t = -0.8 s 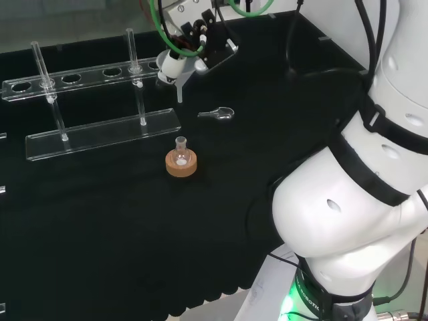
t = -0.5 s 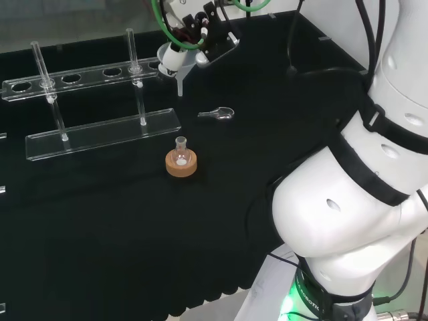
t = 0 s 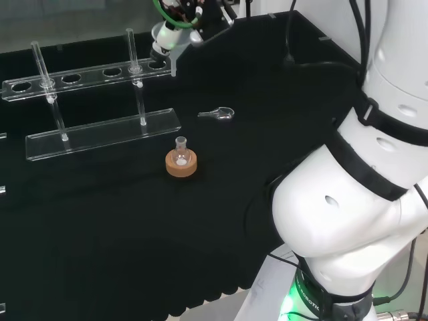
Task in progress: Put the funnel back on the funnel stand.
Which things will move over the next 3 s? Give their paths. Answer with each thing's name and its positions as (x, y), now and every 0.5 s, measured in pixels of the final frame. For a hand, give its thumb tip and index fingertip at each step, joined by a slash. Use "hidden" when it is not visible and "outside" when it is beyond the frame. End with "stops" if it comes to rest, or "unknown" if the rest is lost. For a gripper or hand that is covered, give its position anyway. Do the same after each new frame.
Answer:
translucent plastic funnel: (171, 43) (161, 31) (158, 27) (158, 32) (158, 43) (156, 51) (158, 59)
robot hand: (156, 58)/(174, 31) (145, 41)/(165, 19) (142, 36)/(161, 15) (142, 41)/(162, 20) (143, 52)/(161, 30) (145, 61)/(161, 39) (141, 66)/(163, 39)

